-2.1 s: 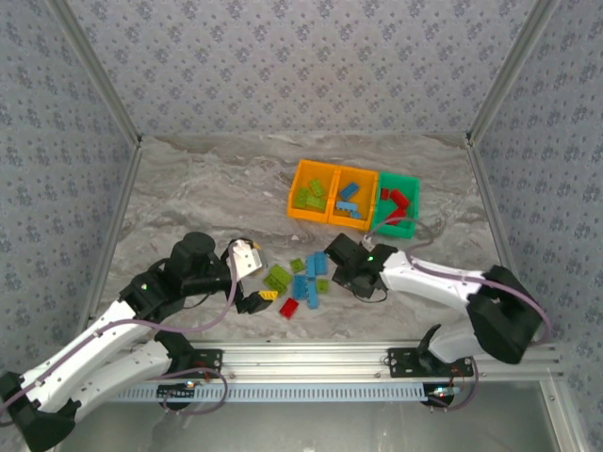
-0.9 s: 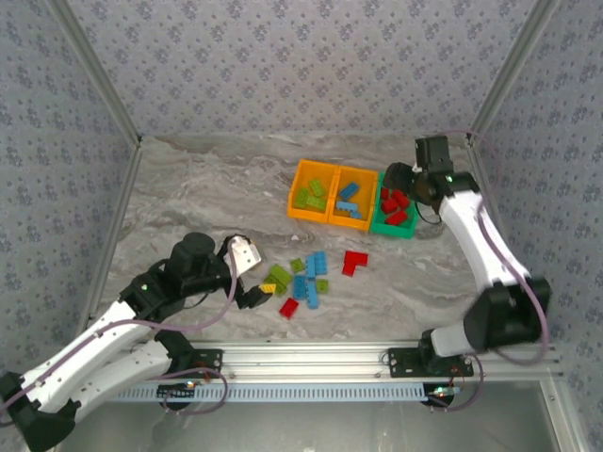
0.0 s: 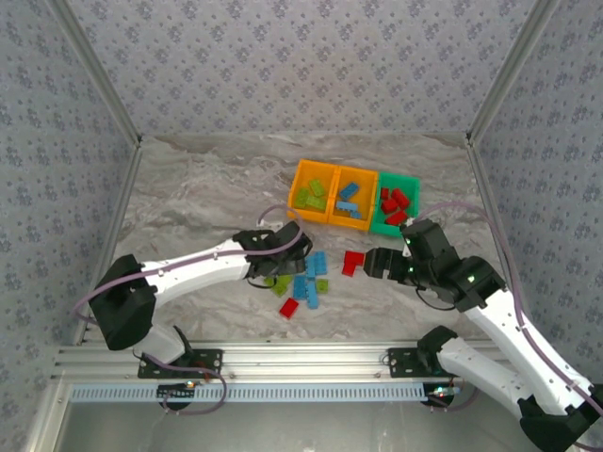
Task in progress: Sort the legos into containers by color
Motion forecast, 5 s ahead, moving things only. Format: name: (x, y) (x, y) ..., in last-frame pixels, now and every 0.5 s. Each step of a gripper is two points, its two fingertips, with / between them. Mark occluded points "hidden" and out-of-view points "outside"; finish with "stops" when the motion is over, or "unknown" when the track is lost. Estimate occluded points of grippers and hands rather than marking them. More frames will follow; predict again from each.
long green lego brick: (275, 285) (275, 286) (274, 287) hidden hidden hidden hidden (320, 182) stops
small green lego brick: hidden (297, 266) (297, 266) (297, 266) (297, 266) (297, 266) (297, 266) (297, 266) (292, 268) (287, 269) (282, 263)
robot's left gripper: (265, 264)/(295, 260) (256, 289)/(282, 280) (257, 295)/(271, 290) (259, 292)/(269, 289) (297, 189)/(307, 189) (310, 177)/(325, 178) (272, 202)/(288, 210) (245, 252)/(260, 277) stops
robot's right gripper: (369, 262)/(401, 268) (367, 263)/(398, 269) (365, 262)/(397, 268) (319, 281)/(348, 277) (336, 269)/(367, 268) (354, 271)/(385, 275) (335, 270)/(368, 274) (305, 259)/(324, 260) (298, 263)/(308, 262) (302, 268)/(313, 267) (297, 267)/(309, 266)

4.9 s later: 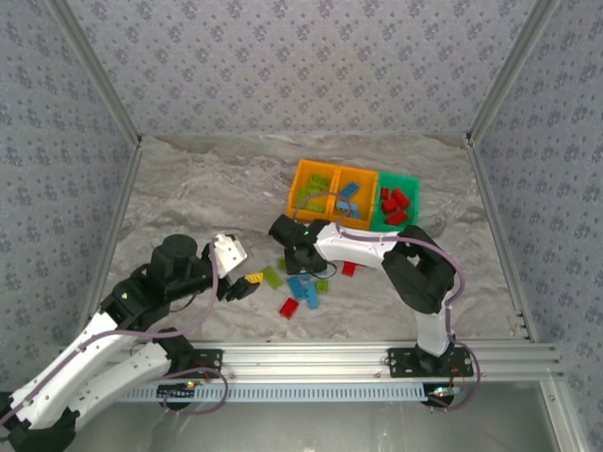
blue lego brick: (304, 268) (310, 256) hidden (346, 202) (345, 207) stops
small red lego brick: (349, 269) (349, 269) (349, 269) (349, 269) (349, 269) hidden hidden hidden (399, 207) stops
robot's left gripper: (247, 248)/(262, 274) (248, 248)/(264, 277) (256, 250)/(271, 286) (248, 243)/(268, 276) (248, 243)/(269, 275) (247, 244)/(268, 276) (248, 245)/(268, 278) (253, 247)/(270, 281) (250, 246)/(269, 279) (232, 235)/(265, 244) (257, 252)/(287, 255)
robot's right gripper: (296, 267)/(311, 266) (304, 263)/(311, 263) (353, 198)/(360, 199) (352, 185)/(368, 188) (342, 263)/(373, 270) (341, 269)/(359, 274) (349, 274)/(359, 276) (392, 215)/(402, 218) (392, 185)/(411, 193) (364, 237)/(388, 241) (327, 290)/(359, 288)

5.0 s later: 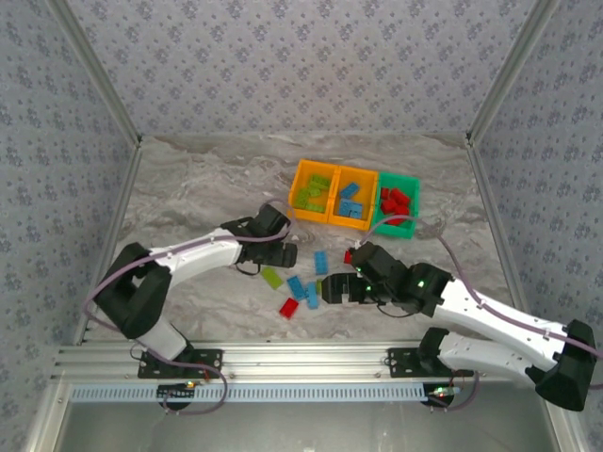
blue lego brick: (320, 263) (320, 263) (320, 263) (320, 263) (320, 263) (320, 263) hidden hidden hidden (361, 183) hidden
robot's left gripper: (259, 253)/(288, 256) (276, 256)/(287, 257) (275, 257)/(285, 259) (303, 204)/(312, 206) (308, 180)/(321, 183) (267, 202)/(285, 212) (243, 256)/(259, 282) (248, 260)/(263, 294) (249, 258)/(264, 293) (245, 254)/(262, 291) (225, 245)/(258, 259)
robot's right gripper: (326, 290)/(359, 289) (330, 288)/(363, 289) (330, 286)/(363, 287) (335, 273)/(367, 275) (342, 268)/(374, 273) (314, 261)/(349, 261) (309, 266)/(330, 264) (318, 260)/(328, 259) (351, 180)/(361, 180) (353, 180)/(370, 181) (354, 191)/(384, 189)

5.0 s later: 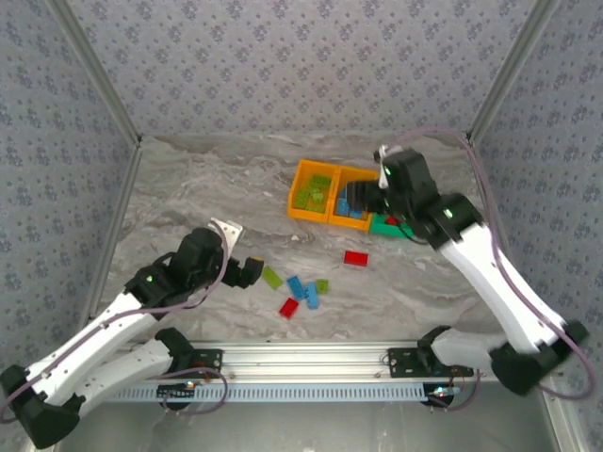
long green lego brick: (271, 277) (271, 277) (271, 277) (265, 277) hidden hidden (309, 189) stops
long red lego brick: (355, 258) (355, 258) (355, 258) (355, 258) (355, 258) (355, 258) (355, 258) hidden hidden (394, 194) (392, 193)
robot's left gripper: (226, 245)/(258, 260) (243, 275)/(272, 261) (255, 287)/(276, 275) (259, 281)/(267, 277) (299, 198)/(308, 195) (298, 185)/(316, 182) (256, 214)/(277, 229) (252, 246)/(271, 282) (259, 256)/(271, 294) (257, 254)/(269, 292) (252, 251)/(267, 288)
robot's right gripper: (355, 190)/(384, 188) (346, 272)/(380, 266) (352, 275)/(388, 269) (354, 275)/(391, 269) (335, 266)/(368, 261) (350, 263)/(386, 263) (348, 257)/(383, 265) (339, 255)/(367, 262) (351, 250)/(371, 256) (394, 194)/(413, 203) (390, 181)/(417, 193)

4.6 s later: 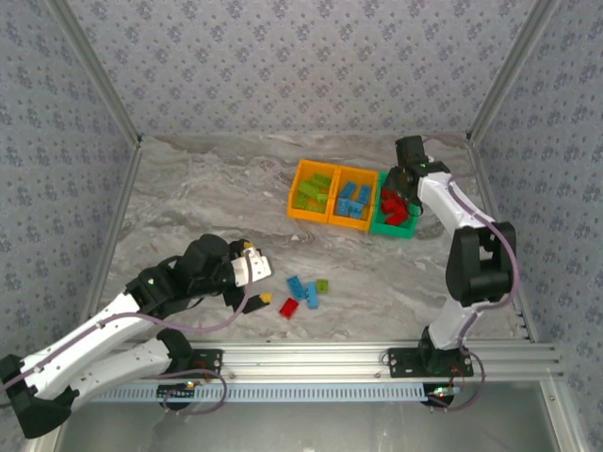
blue lego brick: (296, 287) (296, 287) (296, 287) (295, 288) (295, 288) (295, 288) (295, 288) (295, 288) (295, 288) (293, 290) (305, 263)
small green lego brick: (322, 285) (322, 285) (322, 285) (322, 285) hidden hidden hidden hidden (319, 204) stops
robot's left gripper: (256, 255)/(269, 292) (252, 250)/(267, 286) (255, 250)/(270, 285) (257, 253)/(271, 288) (257, 253)/(271, 288) (259, 250)/(272, 287) (256, 249)/(273, 282) (251, 237)/(279, 249) (276, 271)/(304, 264) (282, 287)/(298, 282) (281, 277)/(289, 275)
robot's right gripper: (393, 185)/(412, 194) (392, 184)/(420, 197) (333, 273)/(364, 275) (315, 281)/(339, 288) (328, 282)/(339, 286) (327, 208)/(338, 210) (310, 180)/(328, 181) (339, 188)/(373, 185) (352, 269)/(386, 266) (349, 269)/(383, 267) (335, 275)/(367, 272)

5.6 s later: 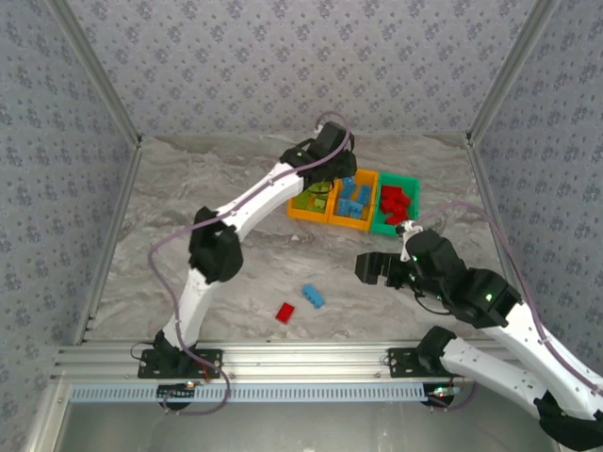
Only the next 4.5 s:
blue lego brick: (348, 178) (353, 190) stops
blue lego brick: (313, 297) (313, 297) (313, 297) (313, 297) hidden hidden (359, 196) (357, 201) stops
robot's left gripper: (342, 167)/(350, 165) (346, 178)/(362, 178) (284, 208)/(306, 224) (248, 257)/(263, 295) (256, 268)/(264, 309) (270, 255)/(285, 292) (307, 272)/(324, 306) (274, 269)/(305, 286) (265, 312)/(297, 322) (282, 316)/(290, 319)
robot's right gripper: (359, 261)/(391, 263) (363, 266)/(396, 270) (331, 292)/(364, 285) (307, 307)/(329, 295) (312, 299)/(317, 296) (343, 246)/(349, 246) (360, 185)/(369, 187) (358, 184)/(377, 188) (361, 251)/(389, 253) (364, 257)/(392, 260)

